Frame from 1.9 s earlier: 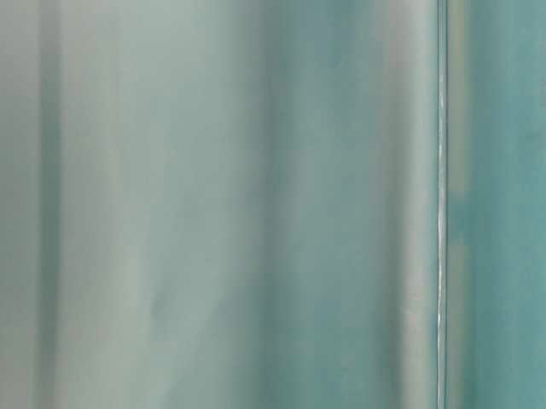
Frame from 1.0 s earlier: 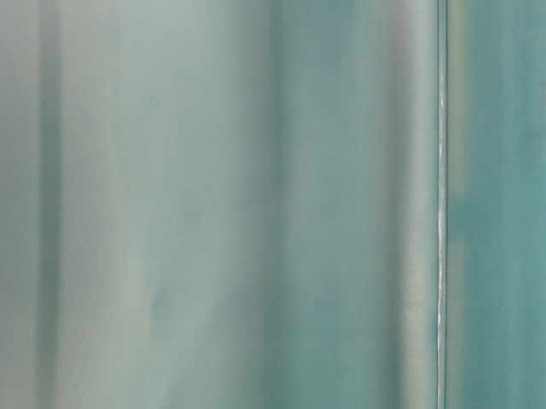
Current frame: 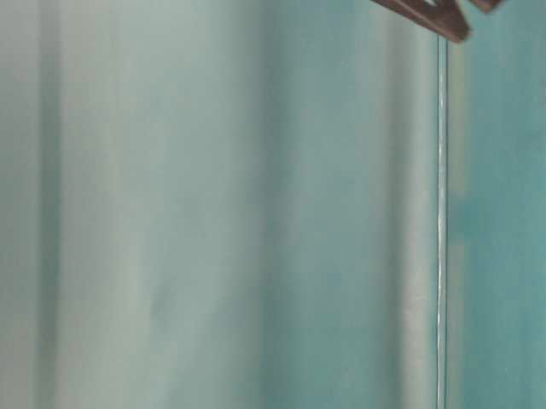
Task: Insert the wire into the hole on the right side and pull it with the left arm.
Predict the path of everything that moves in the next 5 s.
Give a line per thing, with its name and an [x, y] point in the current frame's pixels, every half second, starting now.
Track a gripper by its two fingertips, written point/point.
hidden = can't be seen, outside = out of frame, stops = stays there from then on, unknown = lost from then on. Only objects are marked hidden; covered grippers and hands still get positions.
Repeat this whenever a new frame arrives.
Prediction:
white wire: hidden hidden hidden hidden hidden hidden hidden hidden [389, 95] [394, 81] [462, 71]
right gripper: [462, 38]/[491, 9] [538, 58]/[544, 30] [544, 84]/[544, 55] [544, 99]/[544, 72] [544, 103]/[544, 86] [544, 101]/[544, 97] [532, 106]/[532, 102] [450, 108]/[454, 103] [386, 99]/[393, 94] [391, 69]/[399, 64] [459, 29]/[467, 26]
left gripper: outside outside outside outside outside outside outside outside outside [382, 396]/[392, 398] [462, 369]/[473, 373]

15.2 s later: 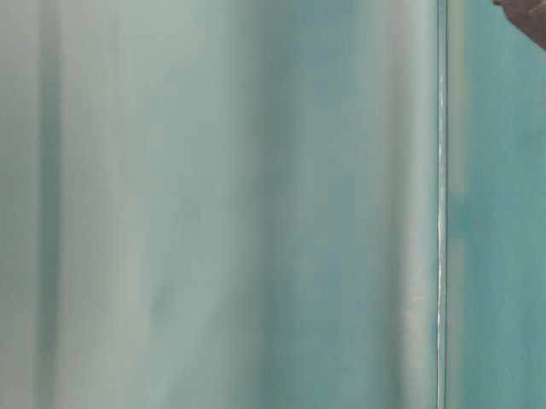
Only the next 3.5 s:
right gripper: outside outside outside outside outside [541, 104]/[544, 94] [507, 93]/[540, 86] [460, 88]/[518, 83]

